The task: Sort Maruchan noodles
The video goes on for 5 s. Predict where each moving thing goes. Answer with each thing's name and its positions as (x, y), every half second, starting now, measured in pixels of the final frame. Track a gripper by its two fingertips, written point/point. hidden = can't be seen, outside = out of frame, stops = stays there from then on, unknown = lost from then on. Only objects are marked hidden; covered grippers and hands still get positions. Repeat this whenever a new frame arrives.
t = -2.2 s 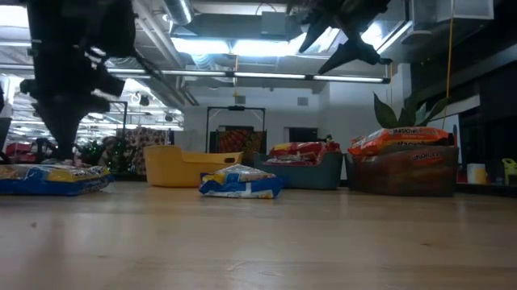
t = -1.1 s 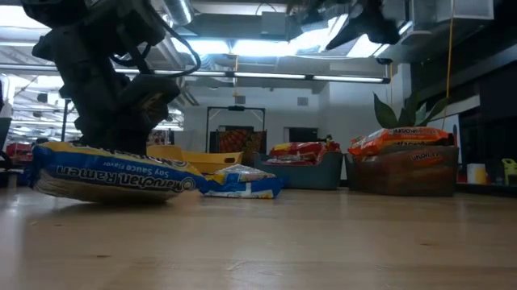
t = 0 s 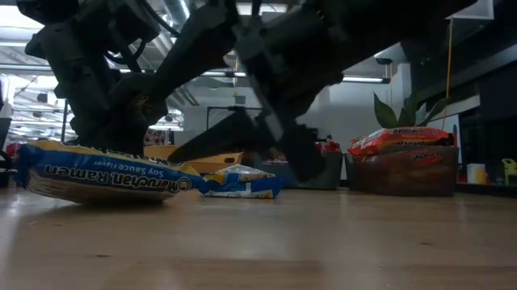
blue soy sauce ramen packet: (108, 173) (109, 173) (95, 173) (82, 173) (131, 95) (213, 114) (227, 121) (221, 134) (223, 148) (225, 153) (225, 153)
robot's left gripper: (131, 201)/(131, 201) (134, 200)/(134, 200) (130, 201)/(130, 201) (108, 154)/(108, 154) (119, 70)/(119, 70) (125, 57)/(125, 57) (126, 72)/(126, 72) (130, 73)/(130, 73) (128, 75)/(128, 75) (127, 76)/(127, 76) (125, 78)/(125, 78)
robot's right gripper: (151, 84)/(170, 138) (130, 133)/(150, 181) (130, 153)/(140, 175) (127, 154)/(128, 155) (160, 79)/(161, 80) (230, 97)/(230, 97) (241, 104)/(241, 104) (231, 117)/(231, 117) (230, 137)/(231, 137) (225, 139)/(236, 140) (229, 111)/(243, 111)

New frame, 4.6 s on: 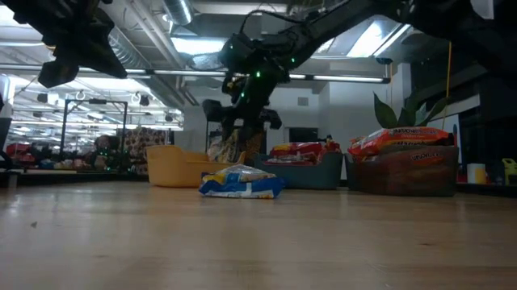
blue soy sauce ramen packet: (241, 185) (241, 185) (241, 185) (245, 193) (250, 196) stops
blue and silver ramen packet: (238, 179) (238, 179) (238, 179) (227, 179) (224, 179) (223, 179) (223, 180) (232, 181) (231, 181) (225, 165) (217, 139)
robot's left gripper: (126, 77)/(126, 77) (125, 78)/(125, 78) (125, 78)/(125, 78) (126, 76)/(126, 76) (158, 88)/(158, 88) (181, 143)/(181, 143) (184, 181)/(184, 181) (180, 200)/(180, 200) (177, 203)/(177, 203) (177, 202)/(177, 202) (186, 181)/(186, 181)
robot's right gripper: (223, 136)/(236, 137) (234, 121)/(248, 120) (246, 165)/(260, 161) (211, 164)/(227, 169) (230, 95)/(254, 106) (268, 99)/(291, 114) (254, 128)/(278, 154) (253, 140)/(284, 167) (237, 167)/(267, 194) (225, 154)/(246, 179) (222, 150)/(230, 162)

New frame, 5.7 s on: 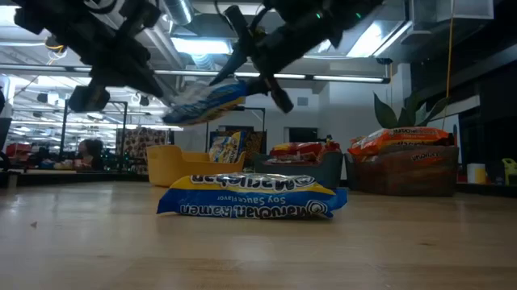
blue and silver ramen packet: (205, 103) (234, 85) (230, 117) (227, 138) (219, 148) hidden hidden hidden hidden hidden hidden
robot's left gripper: (163, 96)/(163, 96) (152, 90)/(152, 90) (147, 95)/(147, 95) (148, 95)/(148, 95) (148, 95)/(148, 95) (148, 95)/(148, 95) (143, 91)/(143, 91) (157, 77)/(160, 66) (182, 86)/(188, 65) (177, 124)/(185, 104) (208, 149)/(208, 148)
robot's right gripper: (210, 81)/(218, 93) (232, 67)/(239, 73) (225, 105)/(232, 109) (225, 123)/(232, 125) (223, 124)/(233, 126) (221, 121)/(233, 123) (241, 91)/(253, 103) (312, 93)/(331, 99) (287, 51)/(323, 88) (306, 140)/(338, 170) (304, 138)/(335, 168)

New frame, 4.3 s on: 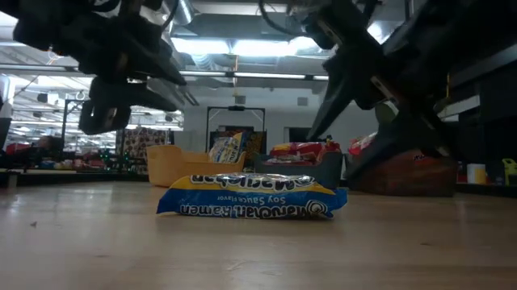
blue soy sauce ramen packet: (252, 197) (252, 197) (252, 197) (259, 197) (266, 197) (271, 197) (273, 197) (275, 195) (272, 193) (269, 193) (263, 193)
robot's left gripper: (175, 107)/(183, 85) (199, 145)/(203, 137) (207, 169)/(208, 169) (184, 198)/(184, 198) (193, 207)/(193, 207) (196, 185)/(196, 185) (237, 155)/(237, 155) (224, 190)/(224, 190) (214, 199)/(214, 199) (210, 201)/(210, 201) (207, 202)/(207, 202)
robot's right gripper: (303, 130)/(335, 162) (303, 137)/(334, 167) (303, 138)/(333, 167) (290, 122)/(318, 154) (298, 132)/(326, 161) (311, 137)/(341, 167) (317, 140)/(348, 170) (316, 139)/(347, 169) (314, 137)/(344, 167) (297, 164)/(332, 197) (298, 149)/(329, 180)

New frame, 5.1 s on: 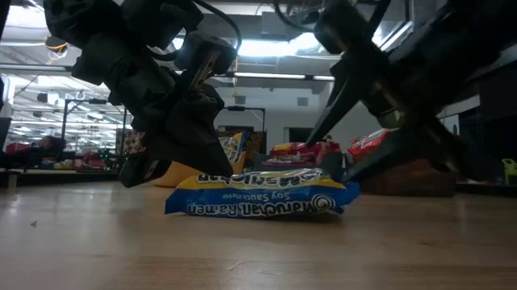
blue soy sauce ramen packet: (262, 193) (260, 193) (258, 189) (254, 182) (224, 161) (194, 141) (216, 100) (204, 120) (203, 141) (198, 144) (201, 150)
robot's left gripper: (206, 203)/(206, 203) (203, 204)/(203, 204) (199, 205)/(199, 205) (199, 206)/(199, 206) (191, 182)/(191, 182) (171, 87)/(171, 87) (147, 56)/(147, 56) (141, 60)/(141, 60) stops
robot's right gripper: (301, 138)/(331, 170) (309, 144)/(339, 175) (298, 156)/(324, 188) (269, 158)/(291, 187) (266, 160)/(278, 177) (212, 116)/(219, 131) (216, 81)/(222, 88) (205, 99)/(209, 105) (201, 119)/(206, 125) (197, 123)/(201, 128) (199, 125)/(209, 135)

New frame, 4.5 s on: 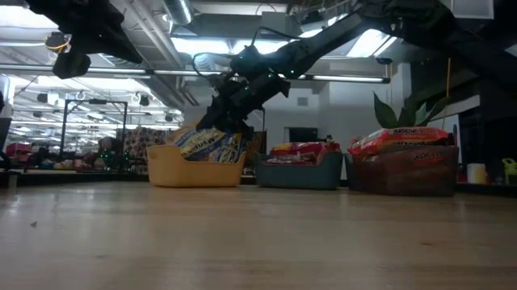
blue soy sauce ramen packet: (198, 144) (201, 150) (204, 157) stops
blue soy sauce ramen packet: hidden hidden hidden hidden hidden (85, 202) (168, 193) (197, 190) stops
robot's left gripper: (142, 62)/(142, 62) (141, 64)/(141, 64) (120, 54)/(120, 54) outside outside outside (152, 181)/(152, 181) (170, 90)/(170, 90) (150, 138)/(150, 138) (159, 159)/(159, 159) (156, 182)/(156, 182)
robot's right gripper: (197, 123)/(201, 128) (199, 125)/(209, 135) (205, 92)/(216, 102) (215, 24)/(225, 43) outside outside outside outside (300, 3)/(312, 25) (291, 36)/(299, 66) (295, 59)/(306, 86)

